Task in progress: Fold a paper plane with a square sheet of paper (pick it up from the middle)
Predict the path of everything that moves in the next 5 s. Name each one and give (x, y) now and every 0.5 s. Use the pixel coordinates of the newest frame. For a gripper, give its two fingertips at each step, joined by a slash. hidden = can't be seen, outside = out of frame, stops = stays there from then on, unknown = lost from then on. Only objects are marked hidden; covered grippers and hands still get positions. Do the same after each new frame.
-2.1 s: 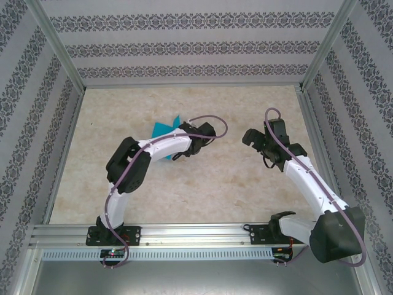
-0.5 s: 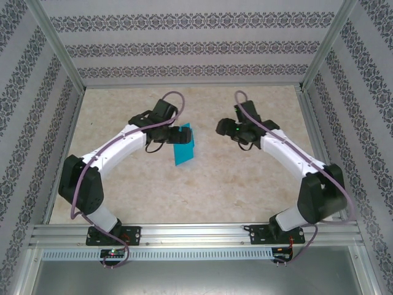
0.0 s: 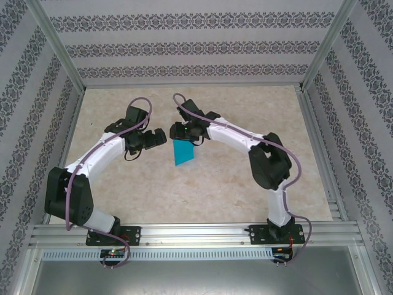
blue sheet of paper: (184, 145) (185, 146) (189, 151) (192, 155) (196, 159) (196, 160) (195, 159) stops
robot's left gripper: (142, 149)/(162, 141) (140, 150)/(159, 141) (149, 151)/(163, 143) (179, 154)/(184, 151) (186, 155)/(190, 153) (190, 156)/(193, 154) (190, 159)/(192, 158) (190, 159)/(192, 158) (187, 156)/(188, 155) stops
robot's right gripper: (173, 135)/(182, 137) (174, 152)/(181, 152) (185, 168)/(193, 166) (203, 160)/(213, 163) (203, 169)/(210, 173) (206, 170)/(208, 171) (204, 169)/(205, 169) (196, 163)/(196, 163) (195, 165)/(195, 165) stops

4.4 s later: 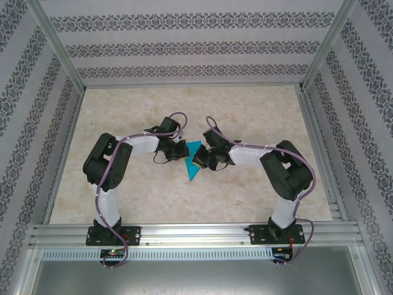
robot's left gripper: (186, 157)/(188, 156) (186, 157)/(188, 157) (187, 157)/(188, 157) (187, 157)/(188, 157) (187, 157)/(188, 157) (187, 157)/(188, 157) (187, 157)/(188, 157) (176, 148)/(180, 147) (172, 157)/(175, 155) (175, 159)/(177, 158) (179, 159)/(181, 158)

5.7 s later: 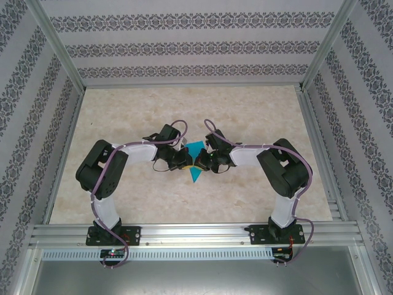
robot's right gripper: (195, 166)/(195, 166) (195, 166)/(195, 166) (195, 166)/(195, 166) (193, 164)/(193, 164) (193, 180)/(193, 180) (192, 180)/(192, 180) (193, 172)/(193, 172) (195, 176)/(195, 176) stops

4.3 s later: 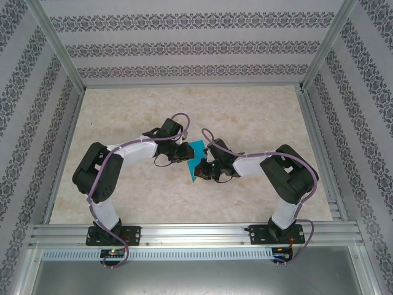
robot's left gripper: (190, 159)/(193, 158) (192, 167)/(192, 167) (192, 166)/(192, 166) (192, 165)/(192, 165) (192, 165)/(192, 165) (192, 165)/(192, 165) (191, 165)/(192, 164) (191, 165)/(192, 164) (191, 160)/(193, 159) (190, 170)/(190, 169) (192, 171)/(192, 171)
robot's right gripper: (194, 176)/(194, 176) (194, 176)/(194, 176) (192, 178)/(192, 178) (191, 177)/(191, 177) (199, 163)/(199, 163) (204, 162)/(204, 162) (212, 152)/(212, 152) (200, 164)/(200, 164) (203, 165)/(203, 165) (204, 167)/(204, 167) (199, 166)/(199, 166)

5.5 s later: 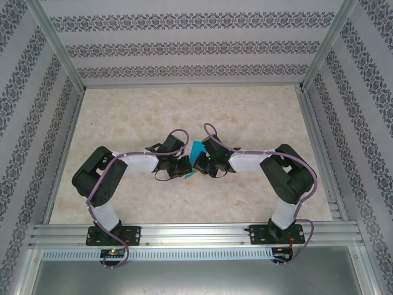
robot's right gripper: (195, 169)/(195, 169) (212, 161)/(212, 161) (200, 160)/(200, 160) (201, 164)/(201, 164) (196, 167)/(196, 167) (208, 163)/(208, 163) (215, 161)/(215, 161) (205, 161)/(205, 161) (204, 162)/(204, 162) (204, 163)/(204, 163) (206, 164)/(208, 165)

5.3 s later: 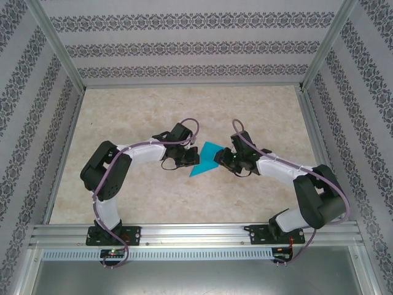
robot's left gripper: (198, 163)/(198, 163) (197, 163)/(197, 163) (197, 163)/(197, 163) (197, 163)/(198, 163) (186, 155)/(199, 154) (191, 158)/(201, 164) (197, 163)/(202, 170) (198, 166)/(199, 168) (199, 169)/(200, 170) stops
robot's right gripper: (215, 160)/(221, 164) (214, 162)/(220, 168) (211, 160)/(215, 165) (210, 160)/(212, 162) (213, 161)/(213, 161) (210, 156)/(210, 156) (206, 156)/(206, 156) (207, 156)/(207, 157) (206, 151)/(212, 158) (212, 155)/(218, 160) (207, 158)/(212, 162)

